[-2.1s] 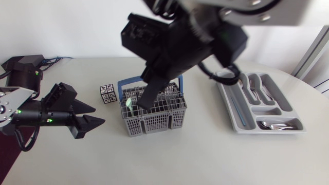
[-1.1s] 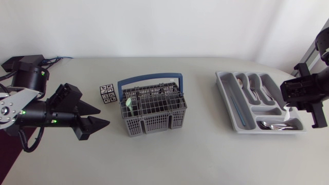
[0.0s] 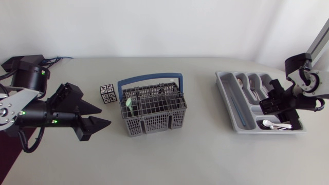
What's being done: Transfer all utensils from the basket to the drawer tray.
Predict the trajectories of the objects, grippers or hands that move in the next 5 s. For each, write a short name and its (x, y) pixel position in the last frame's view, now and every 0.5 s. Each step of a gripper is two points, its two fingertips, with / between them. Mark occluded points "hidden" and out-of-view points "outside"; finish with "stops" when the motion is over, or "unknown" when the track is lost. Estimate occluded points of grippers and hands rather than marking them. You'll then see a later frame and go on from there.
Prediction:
light green plastic spoon: (131, 110) (131, 110) hidden hidden hidden (132, 104) (131, 102) (133, 103) (130, 91) (136, 90) (147, 95)
robot's left gripper: (102, 111)/(112, 124) (112, 106)/(124, 120) (119, 92)/(134, 106) (124, 92)/(139, 106) (123, 90)/(139, 104) (119, 83)/(136, 97) (116, 79)/(134, 94) (118, 79)/(136, 95) (114, 72)/(134, 89) (106, 55)/(129, 72) (129, 70)/(149, 84)
robot's right gripper: (276, 117)/(272, 107) (249, 99)/(251, 79) (220, 109)/(225, 89) (215, 112)/(220, 92) (214, 114)/(219, 94) (210, 115)/(216, 96) (177, 107)/(183, 93) (146, 114)/(146, 114) (143, 114)/(143, 114) (151, 116)/(152, 115) (164, 109)/(171, 97)

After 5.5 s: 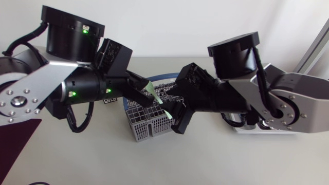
light green plastic spoon: (158, 100) (160, 99) (162, 99) (175, 102) (226, 109) (278, 117) (276, 123) stops
robot's left gripper: (140, 76)/(159, 87) (142, 78)/(160, 88) (142, 78)/(161, 88) (138, 63)/(151, 68) (108, 57)/(125, 63) (99, 73)/(115, 79) (94, 81)/(110, 87) (92, 96)/(107, 103) (103, 105)/(117, 113) (113, 109)/(126, 117) (116, 98)/(128, 104)
robot's right gripper: (159, 107)/(167, 94) (155, 104)/(163, 92) (156, 98)/(157, 96) (162, 109)/(163, 108) (230, 122)/(230, 121) (270, 121)/(270, 120) (274, 125)/(273, 121) (268, 118)/(268, 106) (211, 105)/(214, 95) (187, 109)/(187, 108) (183, 110)/(183, 110)

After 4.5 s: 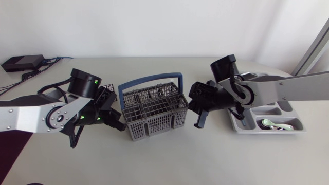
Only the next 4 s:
gray cutlery basket with blue handle: (154, 108) (154, 104) (154, 100) (155, 97) stops
robot's left gripper: (113, 109)/(126, 117) (116, 98)/(128, 104) (118, 92)/(130, 98) (118, 92)/(130, 98) (96, 87)/(110, 93) (69, 84)/(88, 91) (54, 96)/(74, 102) (48, 107)/(69, 111) (46, 113)/(66, 114)
robot's right gripper: (187, 109)/(187, 108) (183, 110)/(183, 110) (183, 110)/(183, 110) (184, 106)/(184, 106) (197, 105)/(202, 97) (228, 102)/(248, 84) (259, 98)/(290, 84) (260, 108)/(293, 101) (258, 115)/(288, 115)

